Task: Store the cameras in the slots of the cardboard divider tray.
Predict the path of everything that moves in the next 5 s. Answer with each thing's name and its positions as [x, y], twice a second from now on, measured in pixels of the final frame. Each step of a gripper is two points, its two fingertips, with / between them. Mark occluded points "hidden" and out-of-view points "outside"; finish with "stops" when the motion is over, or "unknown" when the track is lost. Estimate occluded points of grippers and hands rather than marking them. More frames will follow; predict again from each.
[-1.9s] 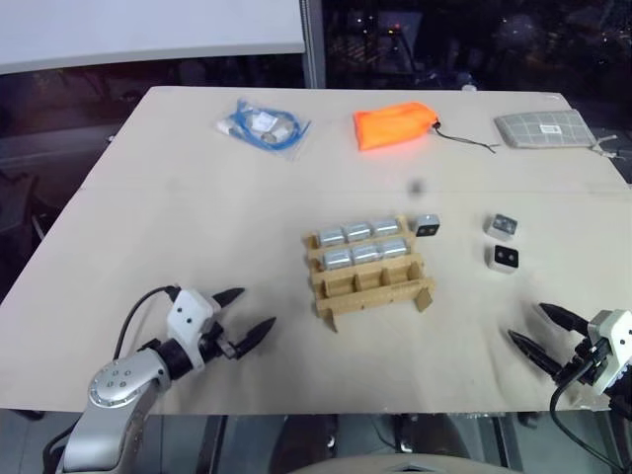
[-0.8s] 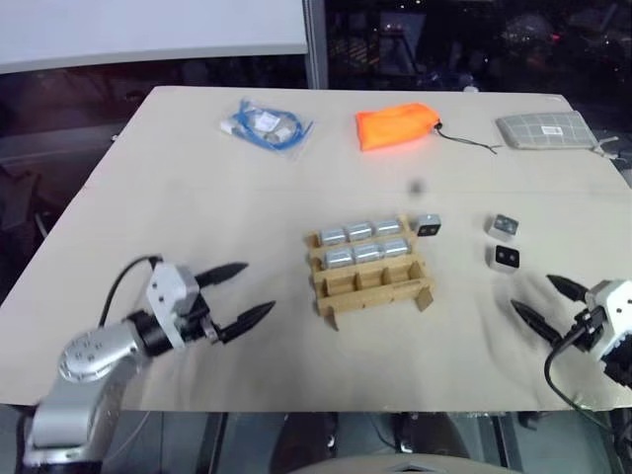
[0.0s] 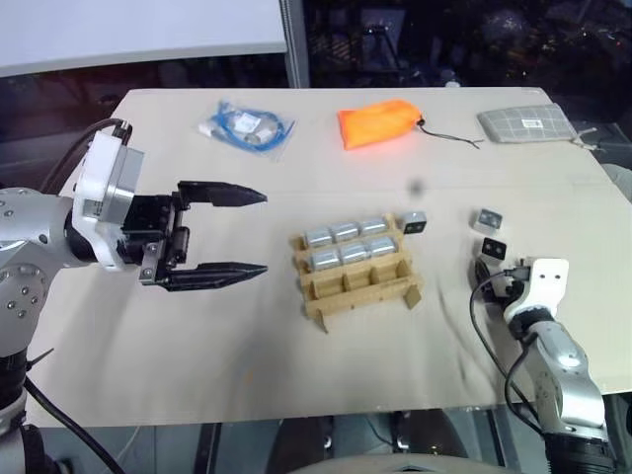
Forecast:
small silver camera with black face: [492, 251] [488, 249] [484, 247] [479, 240] [417, 224] [377, 220] [373, 222] [367, 221] [362, 231] [348, 254] [336, 277]
small silver camera with glossy face: [488, 221] [486, 220] [484, 220] [483, 219] [488, 220] [493, 222] [494, 222] [494, 222] [496, 223] [499, 224] [502, 225]
small silver camera with black face: [414, 222] [412, 222] [411, 221] [410, 221] [413, 221] hidden hidden hidden [423, 221] stops
left gripper: [268, 199]/[268, 268] [265, 203]/[265, 273] [263, 208]/[263, 278] [261, 210]/[261, 279] [318, 217]/[326, 257] [351, 217]/[363, 228] [351, 215]/[358, 216] [351, 216]/[355, 215] [347, 222]/[350, 224] [339, 240]/[342, 252] [331, 261]/[334, 280]
right gripper: [477, 260]/[512, 263] [474, 256]/[505, 257] [470, 251]/[498, 251] [465, 245]/[492, 239] [403, 237]/[428, 213] [366, 239]/[386, 203] [363, 241]/[380, 204] [357, 241]/[374, 202] [388, 270]/[402, 220] [441, 310]/[443, 245] [472, 321]/[466, 251]

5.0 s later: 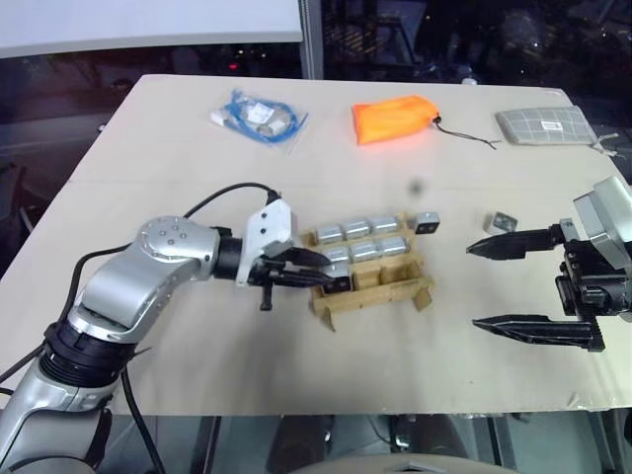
small silver camera with glossy face: [502, 225] [501, 225] [501, 225] [499, 225] [495, 223] [491, 221] [491, 221] [490, 221] [481, 216] [464, 210] [427, 210]
left gripper: [331, 261]/[334, 280] [333, 267]/[337, 287] [334, 265]/[348, 286] [305, 206]/[314, 253] [274, 172]/[280, 235] [252, 172]/[258, 240] [252, 182]/[255, 251] [251, 191]/[252, 261] [250, 171]/[257, 238] [258, 154]/[270, 213] [295, 174]/[305, 210]
right gripper: [472, 321]/[466, 251] [470, 311]/[468, 241] [471, 311]/[470, 242] [458, 275]/[473, 221] [443, 248]/[472, 216] [434, 235]/[468, 218] [456, 226]/[488, 219] [473, 219]/[502, 219] [465, 218]/[493, 215] [449, 217]/[478, 208] [412, 223]/[435, 200]

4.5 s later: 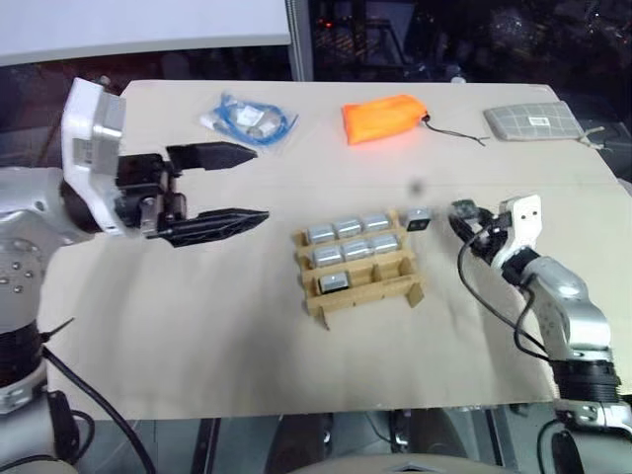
small silver camera with glossy face: [464, 210] [427, 210] [389, 210] [365, 211] [363, 217] [368, 231] [365, 262] [365, 268] stops
left gripper: [258, 154]/[270, 213] [295, 174]/[305, 210] [332, 194]/[340, 207] [354, 206]/[359, 206] [350, 210]/[355, 211] [355, 224]/[361, 230] [361, 251]/[368, 269] [363, 255]/[368, 274] [364, 260]/[368, 279] [351, 216]/[361, 247] [335, 164]/[351, 207]
right gripper: [449, 217]/[478, 208] [412, 223]/[435, 200] [375, 229]/[393, 192] [352, 233]/[366, 189] [362, 243]/[377, 197] [423, 278]/[437, 221] [444, 300]/[449, 237] [443, 297]/[450, 235] [441, 294]/[451, 233] [442, 280]/[457, 224] [442, 261]/[462, 211]

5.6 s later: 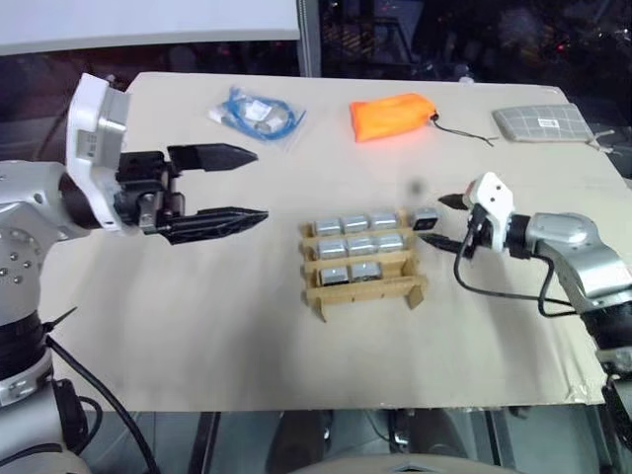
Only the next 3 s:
small silver camera with black face: [425, 219] [420, 218] [419, 218] [413, 225] [405, 244] [402, 252] [397, 263]
left gripper: [259, 157]/[269, 213] [251, 170]/[263, 228] [245, 174]/[258, 231] [249, 177]/[259, 236] [266, 184]/[269, 242] stops
right gripper: [418, 235]/[437, 199] [415, 225]/[431, 192] [409, 230]/[422, 204] [404, 233]/[418, 216] [398, 255]/[413, 230] [399, 261]/[410, 240] [397, 272]/[406, 250]

